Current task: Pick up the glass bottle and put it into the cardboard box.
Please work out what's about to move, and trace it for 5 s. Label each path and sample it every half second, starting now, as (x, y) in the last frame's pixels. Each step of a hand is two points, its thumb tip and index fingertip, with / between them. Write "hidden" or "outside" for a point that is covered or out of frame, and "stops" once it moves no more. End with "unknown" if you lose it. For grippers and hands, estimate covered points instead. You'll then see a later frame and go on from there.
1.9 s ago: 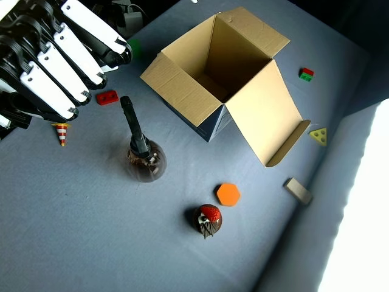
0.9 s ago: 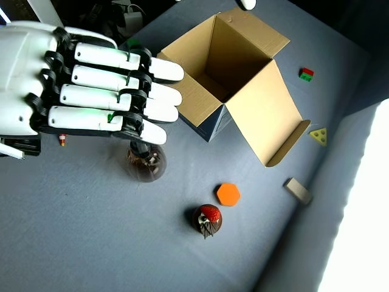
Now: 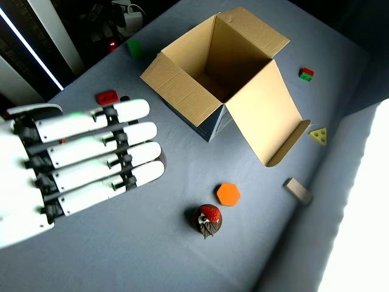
glass spray bottle with black nozzle: (143, 149) (143, 149) (143, 149) (143, 149) (143, 149) (142, 149) (143, 148) (143, 148) (143, 148) (141, 149) (135, 150)
left robot hand: (61, 110)/(149, 107) (45, 148)/(137, 153) (63, 144)/(151, 147) (87, 140)/(173, 145) (105, 135)/(185, 139) (114, 128)/(190, 131) (119, 126)/(193, 128) (121, 127)/(195, 128) (123, 129)/(195, 129) (129, 136)/(172, 135) (124, 135)/(157, 135)
right robot hand: outside outside (114, 0)/(172, 13) (112, 2)/(170, 17) (102, 11)/(161, 28) (94, 20)/(155, 38) (93, 24)/(153, 43) (92, 28)/(151, 47) (92, 30)/(151, 49) (92, 32)/(150, 51) (92, 36)/(149, 54)

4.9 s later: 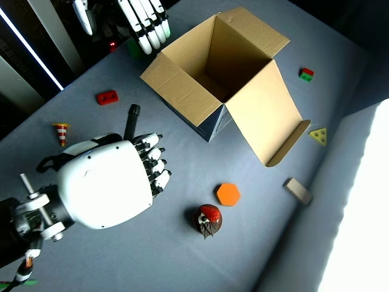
glass spray bottle with black nozzle: (137, 155) (128, 131) hidden (170, 64) (181, 50) (203, 35) (226, 36) (231, 47) (227, 51) (223, 54) (219, 58)
left robot hand: (126, 141)/(157, 141) (116, 114)/(155, 112) (114, 71)/(154, 66) (143, 25)/(181, 19) outside outside outside (233, 8)/(266, 6) (226, 14)/(256, 10) (219, 19)/(247, 14) (211, 22)/(241, 19)
right robot hand: (91, 35)/(149, 54) (94, 39)/(151, 57) (101, 43)/(156, 60) outside outside outside outside outside outside (101, 40)/(157, 56) (100, 40)/(157, 56)

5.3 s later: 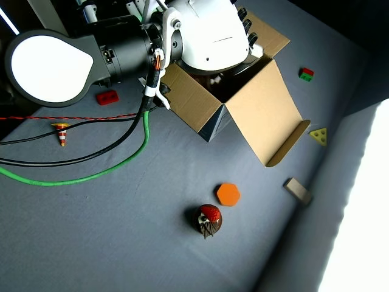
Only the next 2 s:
left robot hand: (205, 23)/(238, 21) (200, 11)/(247, 8) (169, 12)/(225, 11) (100, 46)/(151, 51) (75, 78)/(102, 94)
right robot hand: (100, 40)/(157, 56) (98, 36)/(155, 53) (95, 30)/(151, 49) (90, 20)/(144, 41) (101, 13)/(139, 19)

